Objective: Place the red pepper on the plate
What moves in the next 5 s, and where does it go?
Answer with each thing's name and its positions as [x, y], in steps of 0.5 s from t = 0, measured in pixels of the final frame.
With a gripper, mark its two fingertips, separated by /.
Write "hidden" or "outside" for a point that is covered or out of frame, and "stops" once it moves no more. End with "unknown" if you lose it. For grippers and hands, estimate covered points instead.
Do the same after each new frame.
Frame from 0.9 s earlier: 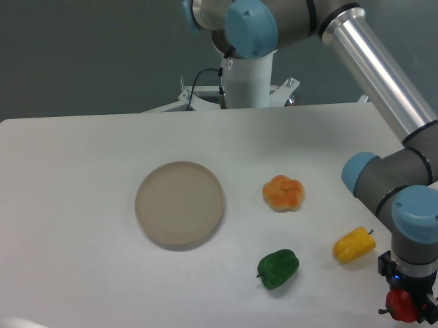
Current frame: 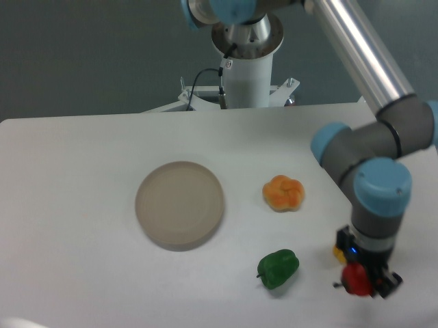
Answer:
red pepper: [359, 279] [290, 202] [211, 180] [177, 191] [172, 200] [172, 203] stops
gripper: [372, 292]/[361, 280] [301, 206]/[292, 195] [222, 183]/[213, 174] [183, 197]/[176, 189] [179, 207]/[171, 198] [179, 209]/[172, 200] [178, 211]/[171, 202] [180, 211]/[172, 200] [181, 212]/[170, 198] [184, 215]/[166, 192] [215, 217]/[191, 192]

